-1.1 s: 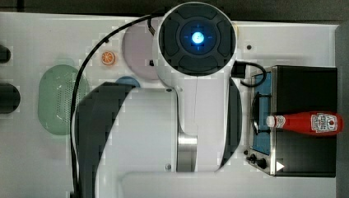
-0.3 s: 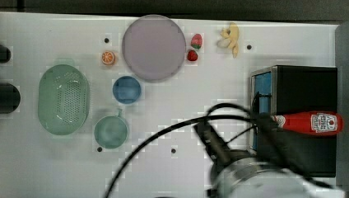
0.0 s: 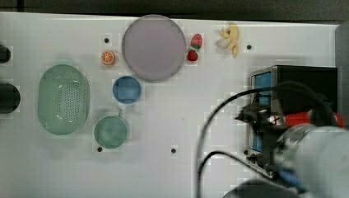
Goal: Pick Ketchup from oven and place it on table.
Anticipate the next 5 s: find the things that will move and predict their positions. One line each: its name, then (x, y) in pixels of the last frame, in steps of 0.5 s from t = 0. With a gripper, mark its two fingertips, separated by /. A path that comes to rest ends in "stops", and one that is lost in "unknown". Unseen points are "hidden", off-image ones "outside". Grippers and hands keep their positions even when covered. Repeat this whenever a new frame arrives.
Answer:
red ketchup bottle: (307, 123) (307, 123) (307, 123) (307, 123) (308, 124) (311, 122) (308, 112) (269, 84) (237, 65) hidden hidden
gripper: (264, 157)/(249, 119) (299, 151)/(294, 117) (325, 147)/(325, 117) (312, 138)/(315, 110) (312, 139)/(315, 112) (319, 133)/(321, 114) (316, 125)/(314, 103) (288, 94)/(278, 66) (204, 77)/(183, 53) (169, 113)/(156, 98) (185, 128)/(175, 114)

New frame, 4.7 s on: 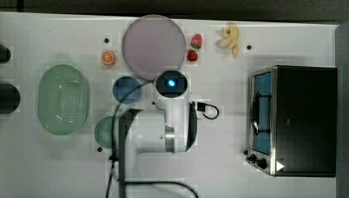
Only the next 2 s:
gripper: (178, 126)/(166, 111) (187, 126)/(176, 111) (189, 121)/(176, 102) (187, 104)/(169, 78) (192, 129)/(163, 91)

